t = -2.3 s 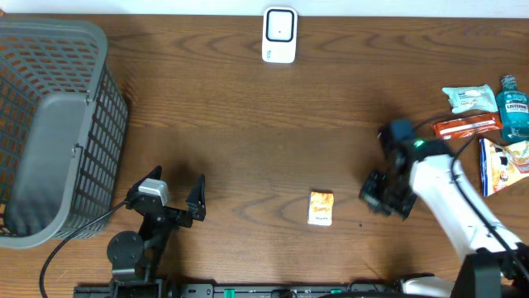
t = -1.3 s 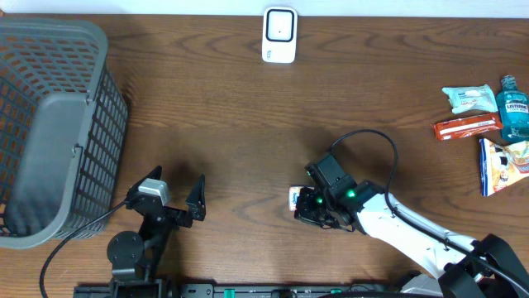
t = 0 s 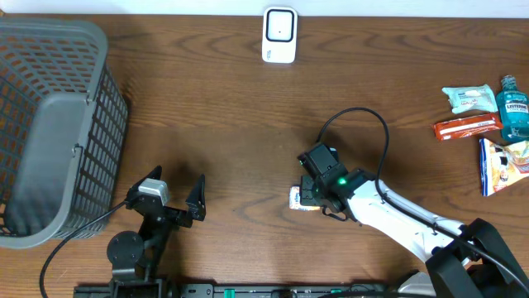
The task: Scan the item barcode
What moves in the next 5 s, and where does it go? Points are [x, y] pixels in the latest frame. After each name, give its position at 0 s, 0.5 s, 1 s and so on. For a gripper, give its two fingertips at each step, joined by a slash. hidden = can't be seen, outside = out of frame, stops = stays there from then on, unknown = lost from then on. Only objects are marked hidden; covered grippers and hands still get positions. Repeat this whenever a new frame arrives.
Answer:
small orange and white packet: [306, 199] [313, 205] [314, 188] [308, 137] [301, 86] [288, 38] [283, 18] [321, 17] hidden hidden [499, 92]
robot's right gripper: [312, 192]/[312, 192] [325, 194]/[325, 194] [324, 207]/[324, 207] [324, 147]/[324, 147] [308, 70]/[308, 70] [293, 25]/[293, 25] [291, 11]/[291, 11] [320, 17]/[320, 17] [448, 35]/[448, 35] [508, 81]/[526, 91] [501, 27]/outside

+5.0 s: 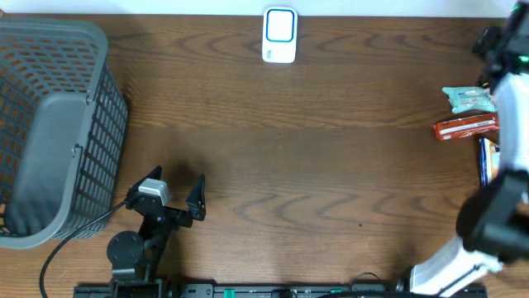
robot's left gripper: [161, 167]/[201, 176] [161, 167]/[201, 176] [161, 167]/[201, 176] [161, 167]/[201, 176] [161, 167]/[201, 176] [161, 167]/[201, 176] [161, 167]/[201, 176] [161, 167]/[201, 176] [161, 167]/[201, 176] [161, 167]/[201, 176] [139, 170]/[182, 169]
robot's right gripper: [501, 27]/outside [519, 7]/outside [496, 107]/outside [469, 175]/outside [458, 218]/[523, 225] [427, 167]/[480, 172] [402, 157]/[448, 159] [393, 164]/[436, 170] stops

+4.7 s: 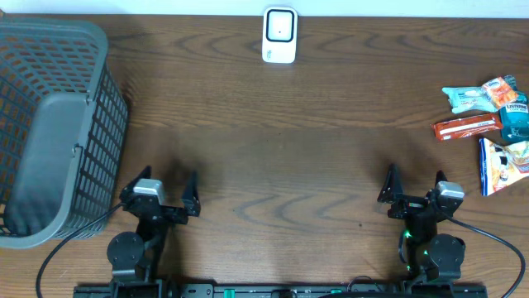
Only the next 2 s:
robot's left gripper: [150, 167]/[192, 172] [139, 170]/[182, 169] stops

